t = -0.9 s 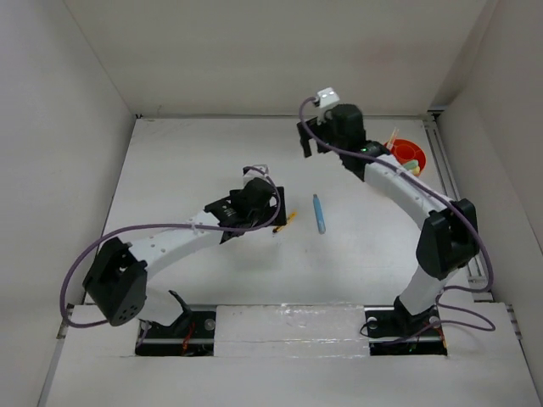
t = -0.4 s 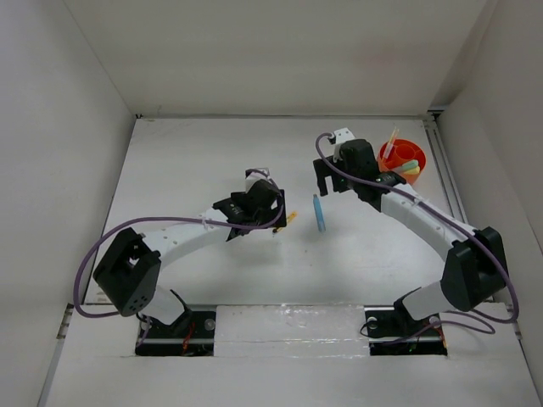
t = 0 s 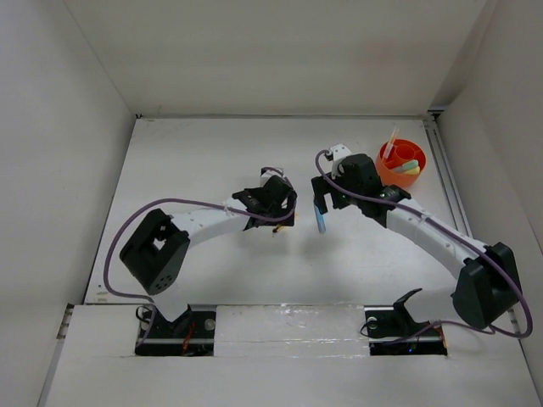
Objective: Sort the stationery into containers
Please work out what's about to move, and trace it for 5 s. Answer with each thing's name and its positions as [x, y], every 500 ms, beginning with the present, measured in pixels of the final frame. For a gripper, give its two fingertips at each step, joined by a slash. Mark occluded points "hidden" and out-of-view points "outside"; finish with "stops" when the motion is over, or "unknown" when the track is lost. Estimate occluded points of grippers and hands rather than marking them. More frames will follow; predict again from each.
yellow and black utility knife: [284, 222] hidden hidden hidden [288, 196] [302, 185] [327, 165] [364, 137] hidden [408, 144] hidden
robot's left gripper: [259, 217]/[288, 219] [265, 222]/[285, 226] [281, 226]/[283, 227] [277, 222]/[279, 223] [283, 209]/[285, 210] [286, 209]/[288, 210] [274, 206]/[297, 214] [271, 209]/[299, 218] [275, 214]/[303, 225] stops
robot's right gripper: [315, 202]/[340, 190] [323, 195]/[350, 182] [326, 195]/[350, 184] [315, 194]/[335, 184] [285, 193]/[299, 185] [282, 190]/[290, 186] [280, 191]/[281, 190] [362, 124]/[363, 123] [408, 120]/[409, 119] [405, 132]/[406, 132] [393, 132]/[418, 125]

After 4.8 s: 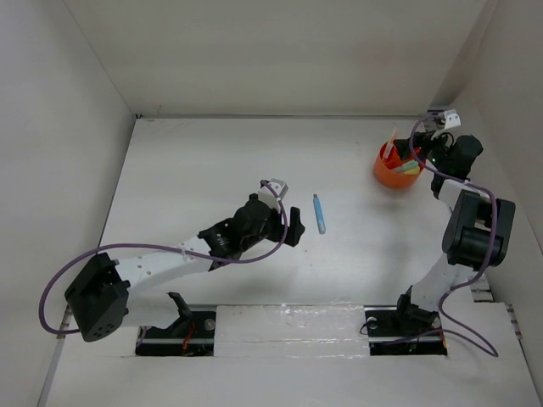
blue highlighter: [319, 214] [319, 214] hidden [316, 210] [309, 195] [306, 185] [305, 180] [333, 158] [388, 137] [406, 135] [404, 143]
robot's left gripper: [276, 216]/[304, 227] [295, 210]/[326, 214] [307, 228]/[335, 229] [311, 221]/[315, 221] [295, 223]/[298, 223] [305, 201]/[308, 201] [303, 194]/[306, 195] [284, 190]/[315, 197] [273, 203]/[302, 212] [276, 207]/[305, 219] [278, 209]/[305, 222]
robot's right gripper: [395, 139]/[417, 133] [366, 116]/[397, 113] [367, 135]/[397, 134] [358, 138]/[387, 135] [343, 152]/[364, 147] [300, 164]/[315, 155] [292, 171]/[298, 168] [314, 151]/[314, 151] [386, 118]/[387, 117] [403, 118]/[404, 118] [396, 130]/[415, 118]

